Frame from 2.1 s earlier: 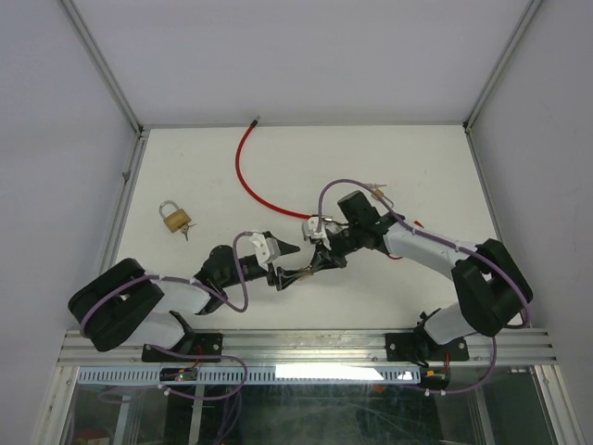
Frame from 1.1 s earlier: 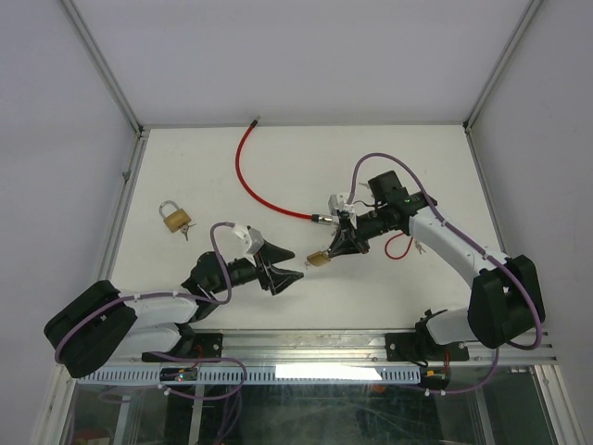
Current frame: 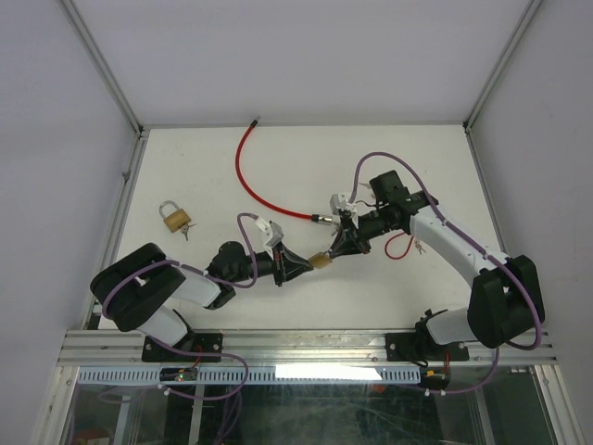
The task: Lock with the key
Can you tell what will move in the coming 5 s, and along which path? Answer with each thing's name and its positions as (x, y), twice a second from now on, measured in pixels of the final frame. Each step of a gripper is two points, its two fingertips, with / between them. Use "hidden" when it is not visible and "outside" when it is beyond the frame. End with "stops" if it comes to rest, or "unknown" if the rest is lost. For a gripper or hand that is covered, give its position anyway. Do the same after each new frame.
medium brass padlock: (322, 260) (325, 253) (333, 235) (354, 219) (369, 216) (376, 218) (378, 218) stops
single silver key: (309, 267) (306, 261) (306, 253) (329, 233) (352, 217) (361, 215) (361, 220) stops
robot's left gripper: (312, 264)/(313, 265) (308, 260)/(308, 261) (298, 260)/(299, 261) (330, 232)/(331, 232) (363, 218)/(364, 218) (360, 215)/(361, 215) (356, 217)/(361, 217) (339, 210)/(348, 213) (291, 210)/(305, 215) (230, 207)/(256, 207) (194, 216)/(215, 200)
robot's right gripper: (329, 254)/(329, 254) (330, 248)/(330, 248) (339, 233)/(339, 233) (361, 211)/(361, 211) (377, 211)/(377, 211) (380, 213)/(383, 213) (384, 214)/(389, 213) (390, 208)/(396, 208) (388, 189)/(394, 186) (354, 199)/(358, 192) (350, 209)/(354, 202)

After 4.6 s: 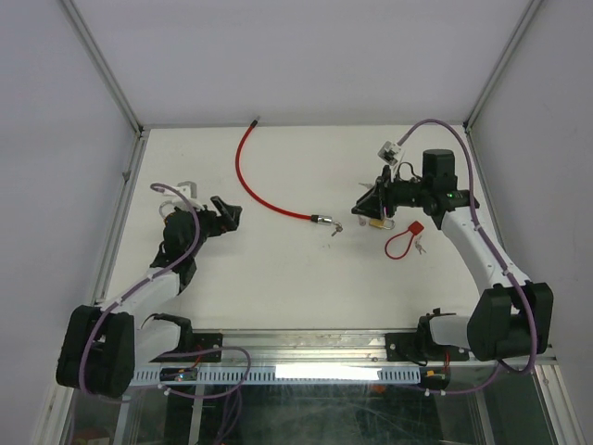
large brass padlock: (174, 217) hidden (174, 217) (174, 217) (174, 217) (175, 217) (178, 218) (196, 220) (234, 220) (275, 226) (308, 237)
large padlock's keys on a ring: hidden (186, 230) (186, 230) (186, 230) (186, 230) (187, 229) (189, 230) (203, 233) (236, 239) (268, 244) (294, 254)
robot's left gripper: (215, 212)/(240, 207) (185, 214)/(206, 193) (165, 229)/(184, 206) (167, 229)/(187, 208) (169, 228)/(187, 209) (170, 229)/(189, 209) (172, 228)/(186, 212) (186, 233)/(200, 217) (227, 227)/(242, 218) (274, 230)/(282, 229) (304, 241)/(307, 244)
robot's right gripper: (352, 209)/(356, 202) (350, 209)/(354, 202) (349, 210)/(352, 203) (348, 210)/(352, 203) (348, 210)/(352, 203) (348, 210)/(352, 203) (348, 211)/(352, 203) (348, 211)/(351, 204) (345, 216)/(348, 209) (346, 239)/(346, 222) (350, 251)/(347, 227)

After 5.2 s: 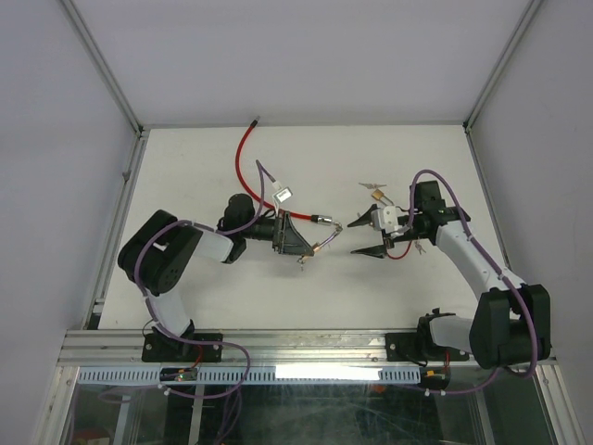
large brass padlock: (319, 246) (327, 250) (331, 253) (331, 256) (331, 259) stops
large padlock's keys on a ring: (302, 262) (310, 263) (313, 265) (314, 267) (315, 271) (316, 271) (316, 271) (317, 271) (318, 272) hidden hidden
robot's left gripper: (313, 249)/(314, 252) (323, 254)/(324, 258) (325, 255)/(325, 259) (323, 243)/(326, 253) (293, 218)/(309, 239) (284, 227)/(297, 256) (302, 243)/(314, 279) (309, 241)/(321, 275) (323, 242)/(334, 276) (329, 249)/(336, 270) (333, 260)/(335, 266)
robot's right gripper: (350, 251)/(347, 227) (346, 257)/(341, 235) (341, 249)/(341, 249) (343, 251)/(343, 250) stops

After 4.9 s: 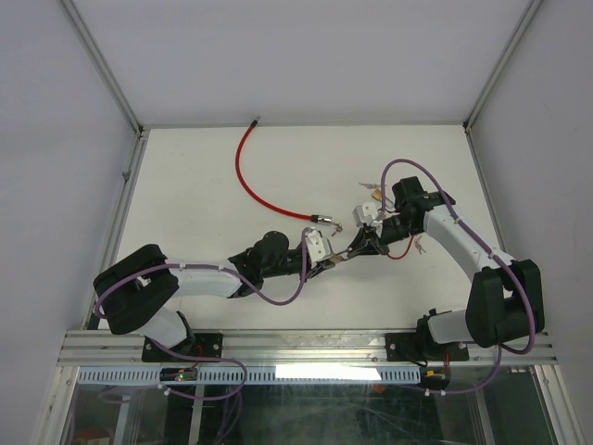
large brass padlock: (336, 258) (331, 270) (327, 274) (324, 272) (321, 271) (320, 270) (320, 270) stops
robot's left gripper: (333, 260)/(335, 265) (325, 270)/(326, 275) (319, 273)/(320, 279) (316, 272)/(318, 277) stops
robot's right gripper: (346, 253)/(346, 252) (346, 260)/(343, 250) (343, 266)/(340, 255) (339, 270)/(336, 262) (336, 266)/(336, 266) (334, 265)/(334, 264) (333, 265)/(333, 265) (332, 265)/(332, 265) (333, 262)/(333, 262) (331, 264)/(331, 264) (321, 262)/(321, 261)

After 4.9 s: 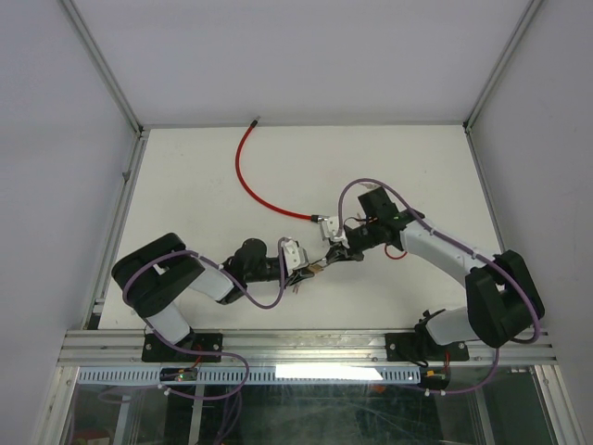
large brass padlock: (318, 266) (313, 265) (308, 263) (302, 265) (296, 263) (298, 262) (299, 262) (300, 261) (299, 261) (294, 262) (289, 262)
robot's left gripper: (314, 269)/(315, 274) (309, 270)/(310, 275) (307, 267)/(308, 273) (303, 269)/(304, 274) (297, 267)/(299, 272) (297, 266)/(299, 271) (296, 266)/(298, 271) (296, 266)/(298, 271) (295, 267)/(297, 271) (289, 266)/(292, 271) (287, 267)/(290, 271)
robot's right gripper: (324, 262)/(324, 261) (311, 264)/(311, 264) (308, 260)/(308, 260) (300, 268)/(300, 268) (288, 261)/(288, 260) (295, 256)/(295, 256) (299, 254)/(299, 254) (305, 254)/(305, 254) (300, 258)/(300, 258) (291, 256)/(291, 256) (286, 256)/(286, 256)

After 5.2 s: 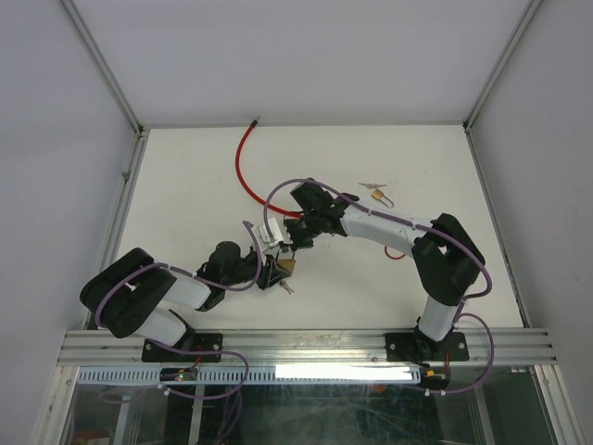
large brass padlock: (286, 262) (279, 266) (287, 264) (306, 260) (308, 263) (310, 266) (307, 264) (303, 262) stops
robot's left gripper: (285, 266)/(289, 271) (279, 268)/(283, 273) (280, 266)/(283, 270) (296, 257)/(298, 262) (303, 253)/(307, 265) (309, 257)/(311, 269) (310, 260)/(311, 264) (302, 259)/(303, 263) (297, 260)/(298, 265) stops
robot's right gripper: (284, 257)/(284, 257) (277, 260)/(276, 259) (290, 250)/(290, 250) (323, 258)/(323, 258) (325, 266)/(325, 265) (324, 269)/(324, 268) (325, 281)/(321, 252) (325, 267)/(316, 238) (311, 264)/(306, 248) (309, 258)/(309, 257) (306, 257)/(306, 256)

